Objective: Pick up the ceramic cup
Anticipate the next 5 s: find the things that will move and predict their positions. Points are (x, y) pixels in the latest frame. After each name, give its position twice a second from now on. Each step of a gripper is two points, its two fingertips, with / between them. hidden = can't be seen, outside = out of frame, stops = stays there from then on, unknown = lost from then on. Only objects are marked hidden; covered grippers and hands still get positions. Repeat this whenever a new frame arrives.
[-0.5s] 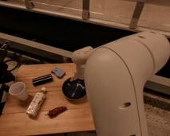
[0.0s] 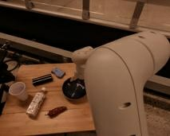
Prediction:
robot's right gripper: (73, 81)/(90, 86) (73, 81)/(90, 86) (73, 81)/(90, 86) (74, 82)/(89, 86) (78, 83)/(84, 85) (79, 81)/(82, 82) (78, 81)/(81, 82) (75, 79)/(83, 81) (57, 75)/(74, 79) (54, 80)/(65, 82) (58, 80)/(61, 80)

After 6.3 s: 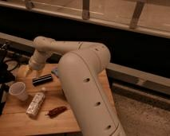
translucent plastic cup: (19, 91) (19, 91) (19, 91) (19, 91) (19, 91) (19, 91) (19, 91) (18, 91) (17, 90) (16, 90) (14, 90)
robot's right gripper: (25, 78)/(38, 78) (24, 81)/(36, 81) (21, 80)/(37, 80) (17, 85)/(34, 84) (21, 84)/(29, 84) (22, 82)/(25, 81) (16, 84)/(31, 83) (14, 84)/(34, 82) (13, 86)/(32, 85) (13, 91)/(31, 91) (18, 91)/(26, 91)

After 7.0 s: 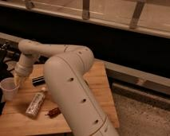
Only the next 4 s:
translucent plastic cup: (9, 88) (9, 88) (9, 88) (12, 84) (23, 77) (31, 74) (31, 75) stops
robot's right gripper: (19, 87)/(20, 87) (18, 87)/(19, 87) (17, 86)/(18, 86) (18, 86)/(19, 86) (30, 77)/(31, 77) (42, 74)/(43, 75) (40, 75)/(42, 75) (40, 75)/(41, 75) (39, 76)/(40, 76)

